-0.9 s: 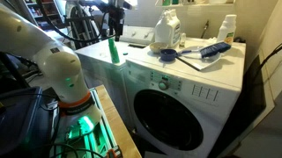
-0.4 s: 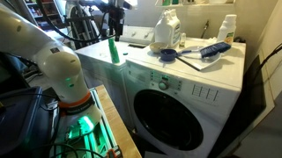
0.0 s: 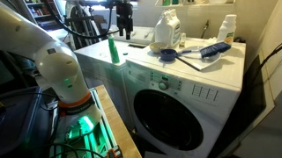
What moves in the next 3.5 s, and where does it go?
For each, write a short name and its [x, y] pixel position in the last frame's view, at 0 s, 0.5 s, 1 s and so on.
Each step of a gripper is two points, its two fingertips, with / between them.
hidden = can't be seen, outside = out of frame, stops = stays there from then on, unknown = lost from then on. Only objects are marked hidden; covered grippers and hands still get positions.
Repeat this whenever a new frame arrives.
gripper: [128, 40]/[122, 37] [157, 35]/[144, 36] [167, 43]/[153, 43] [167, 47]/[154, 47] [168, 53]/[159, 53] [170, 54]/[165, 54] [169, 52]/[166, 53] [162, 30]/[159, 31]

